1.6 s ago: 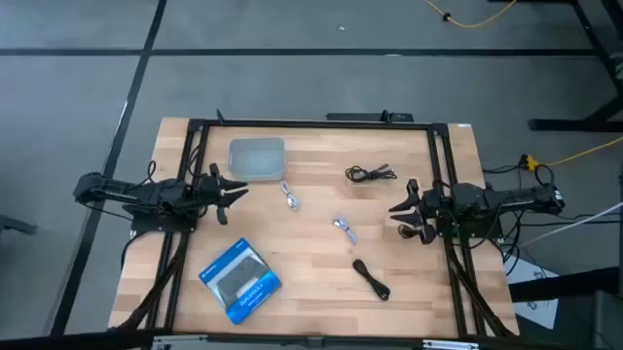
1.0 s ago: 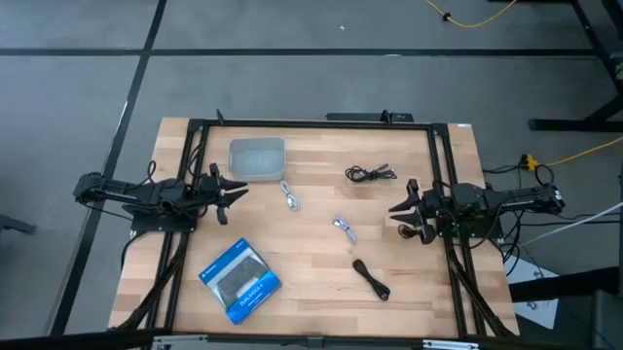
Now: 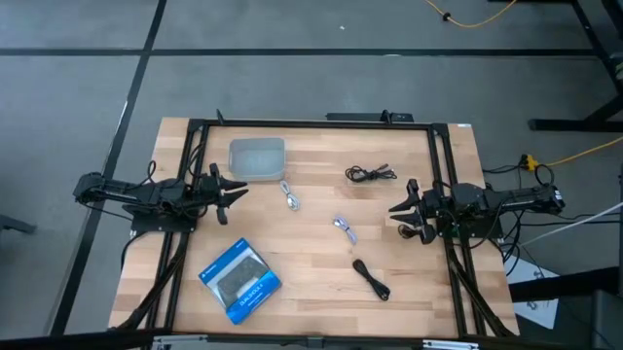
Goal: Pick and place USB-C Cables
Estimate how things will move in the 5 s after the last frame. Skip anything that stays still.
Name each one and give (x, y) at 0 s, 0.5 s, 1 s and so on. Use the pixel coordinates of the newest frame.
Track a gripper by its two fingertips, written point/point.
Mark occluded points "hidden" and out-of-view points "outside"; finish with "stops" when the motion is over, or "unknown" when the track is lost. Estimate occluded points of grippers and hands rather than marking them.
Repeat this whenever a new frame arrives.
right gripper: (388, 210)/(389, 217) (398, 181)/(397, 187) (409, 152)/(404, 158) (414, 133)/(407, 138) (401, 154)/(392, 158) (391, 172)/(380, 176) (388, 178)/(376, 183) (401, 197)/(387, 203) (415, 217)/(406, 227) (418, 225)/(412, 235) (416, 228)/(414, 233)

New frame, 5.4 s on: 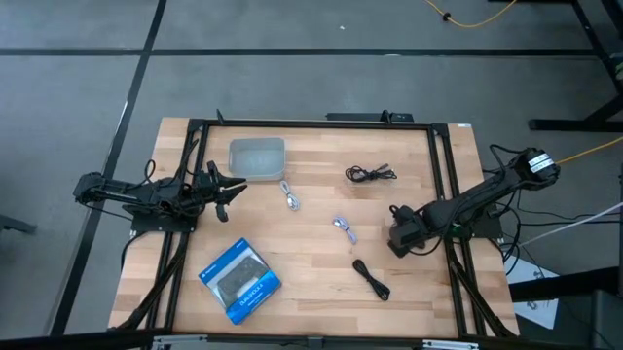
black coiled cable: hidden (390, 224) (342, 179) (293, 163) (255, 158) (258, 163) (262, 168) stops
right gripper: (415, 227)/(413, 232) (391, 221)/(389, 226) (339, 177)/(337, 181) (291, 161)/(290, 165) (255, 153)/(254, 158) (265, 148)/(264, 156) (275, 142)/(274, 155) (284, 158)/(282, 172) (287, 181)/(285, 194) (293, 188)/(286, 199) (296, 191)/(286, 199)

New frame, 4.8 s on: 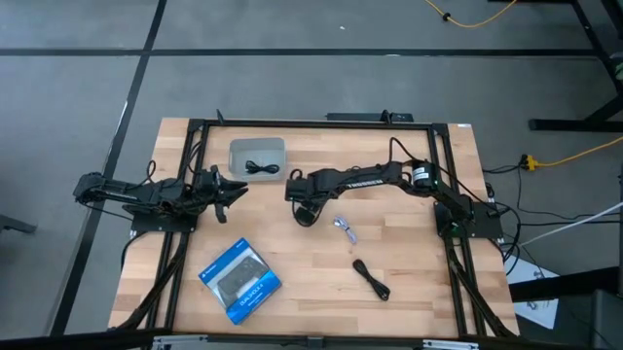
white coiled cable: hidden hidden hidden hidden hidden hidden (262, 133) (258, 128) (254, 133) (260, 150) (260, 164)
right gripper: (296, 191)/(285, 199) (295, 192)/(287, 199) (294, 193)/(288, 198) (293, 194)/(289, 197) (296, 187)/(292, 190) (286, 166)/(282, 169) (267, 136)/(265, 140) (261, 132)/(260, 136) (257, 136)/(256, 140) (265, 154)/(264, 157) (268, 152)/(264, 160)

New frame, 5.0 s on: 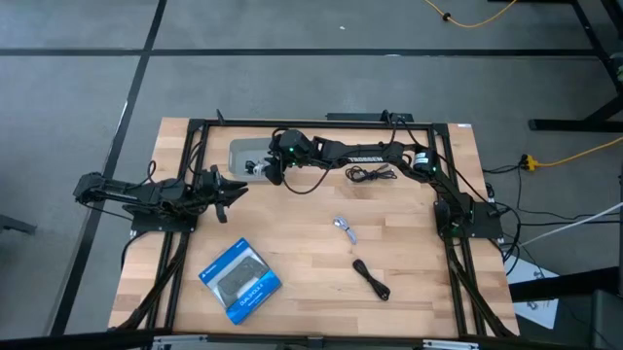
lavender coiled cable: (345, 228) (345, 228) (345, 228) (345, 228) (345, 228) (345, 228) (345, 228) hidden hidden hidden (318, 186)
right gripper: (268, 152)/(264, 160) (266, 150)/(262, 158) (299, 146)/(295, 156) (330, 173)/(322, 180) (343, 179)/(334, 184) (371, 176)/(361, 181) (354, 194)/(344, 201) (349, 211)/(338, 218) (349, 224)/(340, 231) (347, 226)/(343, 230) (326, 192)/(323, 196)

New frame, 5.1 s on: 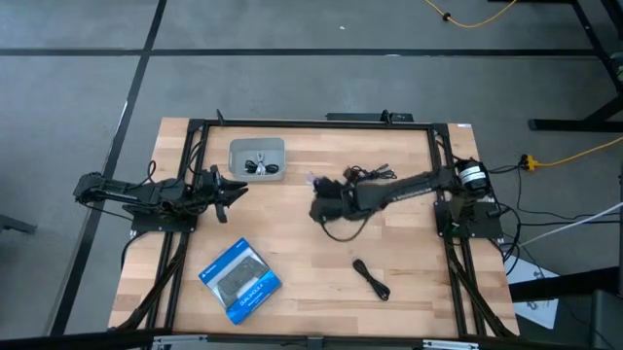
lavender coiled cable: (318, 186) (287, 154) (265, 140) (262, 152) (263, 159) stops
right gripper: (320, 184)/(317, 188) (289, 154)/(287, 158) (268, 140)/(266, 144) (265, 146)/(262, 152) (268, 148)/(263, 158) (276, 156)/(270, 167) (295, 178)/(287, 188) (331, 214)/(321, 223) (359, 248)/(348, 257) (371, 267)/(361, 277) (373, 276)/(366, 282)

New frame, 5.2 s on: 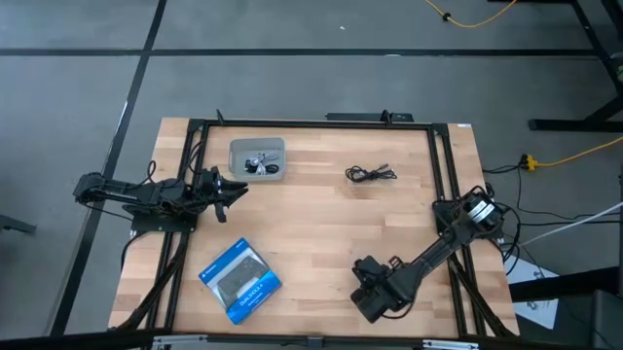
black bundled cable: (371, 280) (358, 242) (314, 164) (274, 145) (265, 143) (254, 146) (256, 150) (260, 154) stops
right gripper: (372, 277)/(368, 281) (360, 240)/(356, 244) (316, 162)/(312, 166) (274, 143)/(272, 147) (265, 141)/(262, 145) (253, 143)/(251, 147) (263, 143)/(260, 149) (284, 135)/(281, 145) (313, 127)/(306, 136) (345, 134)/(333, 140) (365, 156)/(352, 160)

